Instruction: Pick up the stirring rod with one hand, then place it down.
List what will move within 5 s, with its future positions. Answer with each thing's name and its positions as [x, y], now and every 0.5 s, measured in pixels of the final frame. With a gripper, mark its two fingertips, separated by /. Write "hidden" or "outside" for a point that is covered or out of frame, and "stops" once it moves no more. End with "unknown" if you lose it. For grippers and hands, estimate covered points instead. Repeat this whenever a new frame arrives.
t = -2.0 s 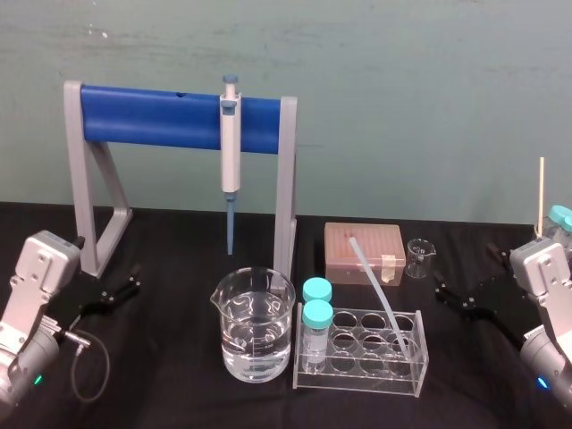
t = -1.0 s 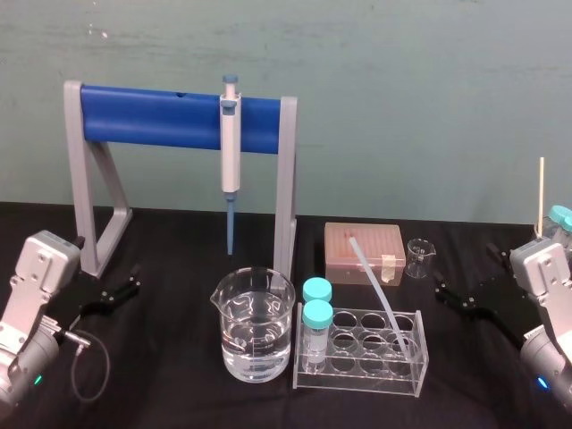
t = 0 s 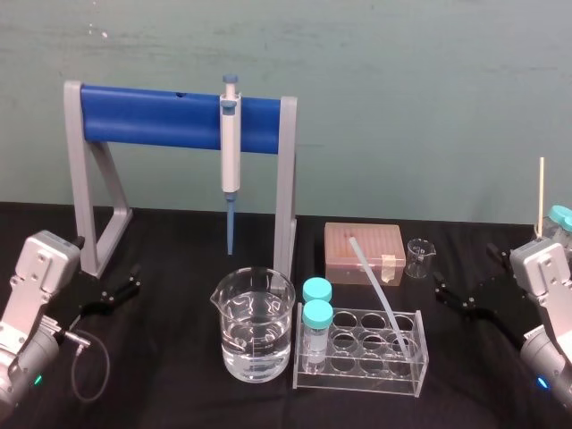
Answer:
robot's right gripper: [436, 271]/[485, 246] [436, 270]/[486, 245] [414, 238]/[468, 205] [370, 251]/[418, 211] [352, 254]/[394, 218] [343, 258]/[380, 224] [342, 262]/[378, 230] [342, 267]/[378, 233] [344, 263]/[375, 235] [353, 256]/[368, 242] [361, 252]/[365, 249]

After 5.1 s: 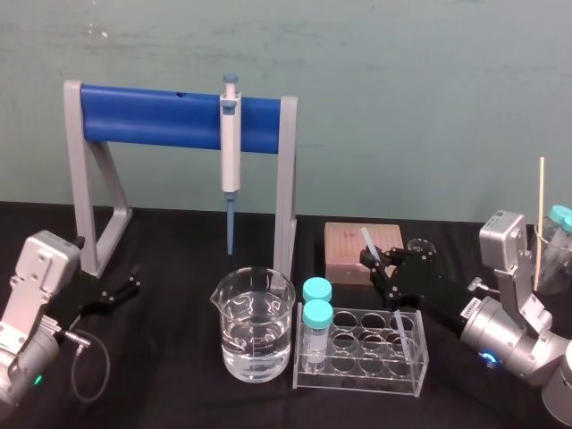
translucent white stirring rod: [388, 294] [390, 290] [389, 265] [405, 233] [420, 233] [424, 233] stops
robot's right gripper: [361, 252]/[365, 249] [363, 247]/[367, 244] [364, 222]/[368, 219] [386, 189]/[391, 185] [407, 187]/[412, 184] [412, 190]/[417, 187] stops

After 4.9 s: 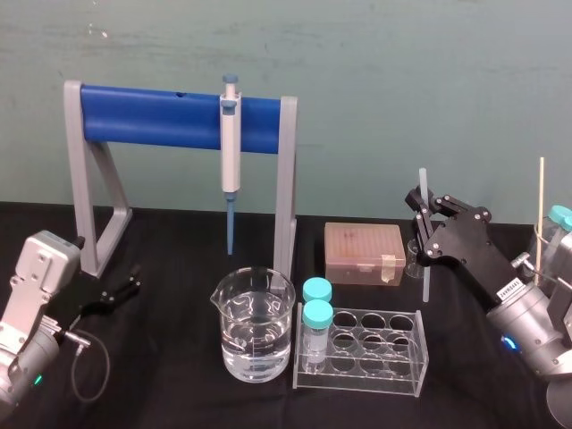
translucent white stirring rod: [425, 235] [425, 235] [425, 235] [425, 235] [423, 235] [410, 239] [400, 248] [398, 255] [396, 258] [391, 262] [386, 272]
robot's right gripper: [411, 190]/[416, 187] [411, 190]/[416, 187] [411, 190]/[416, 187] [411, 190]/[416, 187] [411, 190]/[415, 187] [392, 194]/[397, 190] [382, 204]/[386, 201] [379, 211]/[383, 208] [379, 213]/[383, 210] [371, 218]/[375, 215] [365, 228]/[369, 225]

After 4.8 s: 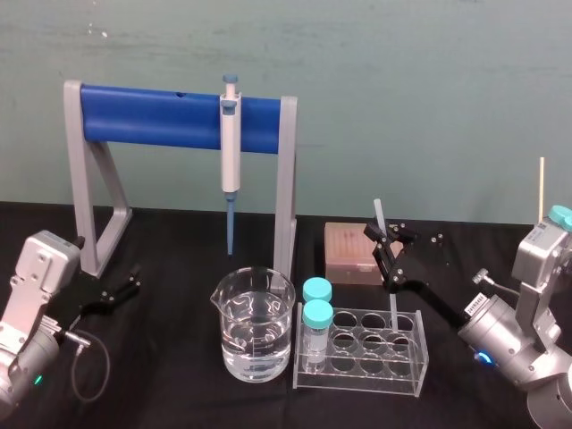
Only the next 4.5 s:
translucent white stirring rod: [388, 266] [384, 281] [384, 290] [385, 291] [386, 293] [383, 299] stops
robot's right gripper: [368, 222]/[372, 219] [362, 237]/[365, 234] [360, 247]/[364, 244] [361, 250]/[365, 247] [360, 249]/[365, 246] [348, 254]/[370, 236] [341, 261]/[378, 230] [366, 218]/[414, 186] [406, 231]/[455, 206] [418, 265]/[466, 244]

